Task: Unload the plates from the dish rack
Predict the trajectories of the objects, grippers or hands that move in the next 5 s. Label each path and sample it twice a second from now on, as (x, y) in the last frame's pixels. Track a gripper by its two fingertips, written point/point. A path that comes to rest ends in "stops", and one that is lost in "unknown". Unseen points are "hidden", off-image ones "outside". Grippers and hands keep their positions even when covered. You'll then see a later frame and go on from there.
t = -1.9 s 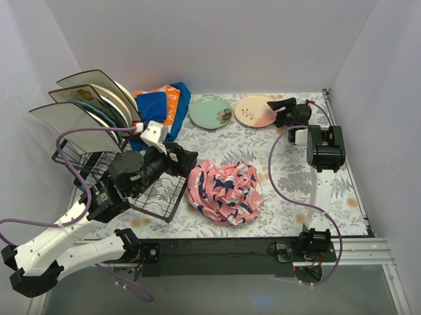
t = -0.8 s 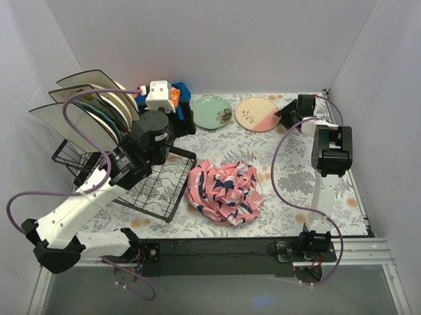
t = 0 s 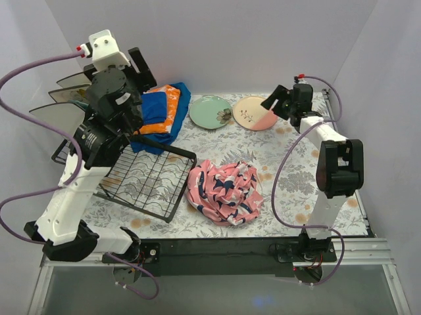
robot's left gripper: (116, 71)/(141, 62) (82, 88)/(105, 75) (59, 111)/(78, 96) (121, 35)/(147, 28) (101, 81)/(126, 75) (91, 104)/(115, 98) (61, 104)/(82, 97) (55, 104)/(76, 98) (59, 105)/(80, 99) (69, 107)/(90, 100) (66, 107)/(87, 99)
robot's right gripper: (261, 104)/(272, 110) (173, 127)/(184, 118) (166, 140)/(176, 129) (170, 141)/(181, 129) (136, 135)/(143, 123) (97, 154)/(103, 138) (96, 151)/(102, 134) (93, 140)/(100, 123) (96, 136)/(102, 122) (97, 138)/(101, 127) (92, 143)/(97, 133)

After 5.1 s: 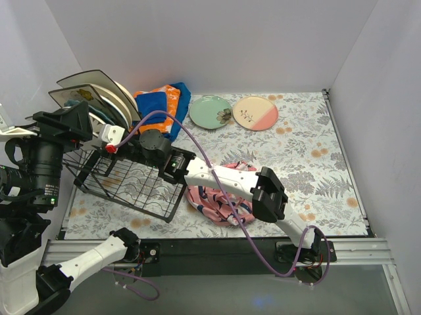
square white plate with dark rim: (73, 132) (72, 134) (70, 136) (71, 135) (73, 137) (74, 138) (75, 137) (76, 135) (77, 134) (80, 132) (80, 125)
robot's left gripper: (66, 107)/(87, 99) (64, 107)/(85, 99) (69, 105)/(91, 96) (68, 104)/(89, 96) (62, 105)/(84, 96) (57, 105)/(79, 96) (56, 106)/(78, 96) (56, 106)/(77, 96) (55, 106)/(77, 96) (47, 104)/(68, 94) (41, 103)/(62, 94)
robot's right gripper: (92, 144)/(97, 134) (94, 149)/(97, 139) (91, 144)/(93, 139) (94, 136)/(94, 136) (95, 137)/(95, 137) (96, 138)/(96, 137) (97, 136)/(97, 136) (99, 134)/(99, 133) (99, 131)/(99, 131) stops

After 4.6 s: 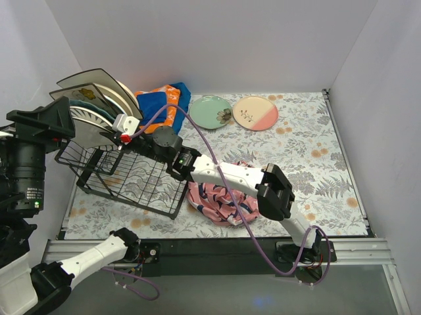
square white plate with dark rim: (80, 132) (80, 123) (79, 114) (82, 103) (119, 71) (178, 58) (252, 92) (308, 116) (325, 113) (324, 118) (318, 120)
robot's left gripper: (46, 104)/(67, 94) (40, 102)/(61, 94) (46, 99)/(65, 94) (40, 98)/(56, 98) (51, 99)/(66, 101) (109, 102)/(128, 103) (168, 126)/(184, 127) (185, 145)/(199, 145) (193, 153)/(205, 154) stops
robot's right gripper: (100, 130)/(101, 129) (99, 128)/(99, 127) (102, 122)/(102, 121) (112, 105)/(112, 105) (145, 80)/(145, 80) (204, 61)/(205, 61) (279, 92)/(279, 92) (314, 128)/(315, 129) (330, 125)/(330, 125) (325, 131)/(325, 131) (316, 127)/(316, 129)

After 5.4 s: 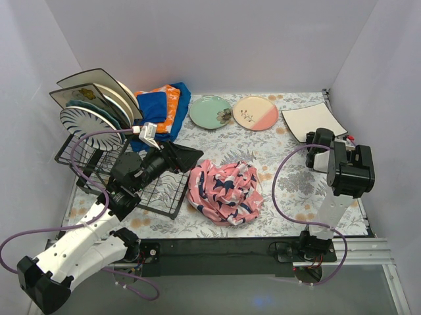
robot's left gripper: (193, 150)/(202, 151) (191, 150)/(200, 152) (189, 151)/(199, 152) (177, 138)/(191, 134) (151, 120)/(167, 113) (118, 125)/(132, 115) (105, 127)/(118, 118) (101, 127)/(113, 119) (103, 130)/(114, 122) (96, 123)/(110, 114) (99, 127)/(110, 119)
robot's right gripper: (312, 133)/(313, 138) (307, 139)/(308, 145) (304, 136)/(305, 141) (302, 135)/(305, 143) (274, 126)/(280, 133) (266, 141)/(274, 146) (269, 137)/(277, 143) stops

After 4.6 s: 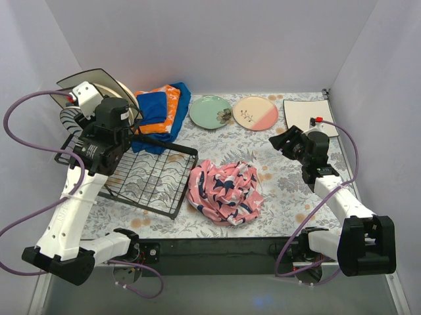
white round plate with dark stripes: (91, 128) (91, 128) (91, 128) (91, 128) (91, 128) (91, 128) (90, 128) (88, 129) (86, 125) (84, 120) (83, 120)
robot's left gripper: (96, 125)/(109, 115) (98, 127)/(111, 119) (92, 126)/(106, 116) (101, 133)/(113, 125) (104, 136)/(114, 129) (103, 134)/(113, 128) (104, 132)/(111, 128) (104, 132)/(109, 129) (97, 121)/(103, 119) (96, 119)/(101, 117) (96, 117)/(101, 115)

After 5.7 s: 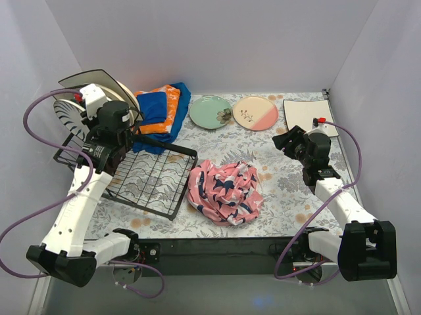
robot's left gripper: (93, 125)/(98, 122) (88, 126)/(97, 120) (89, 129)/(98, 122) (90, 124)/(92, 122) (88, 124)/(91, 121) (88, 117)/(93, 115) (87, 125)/(91, 122) (74, 122)/(78, 119) (71, 113)/(74, 111) (71, 107)/(75, 105) (66, 91)/(70, 89)

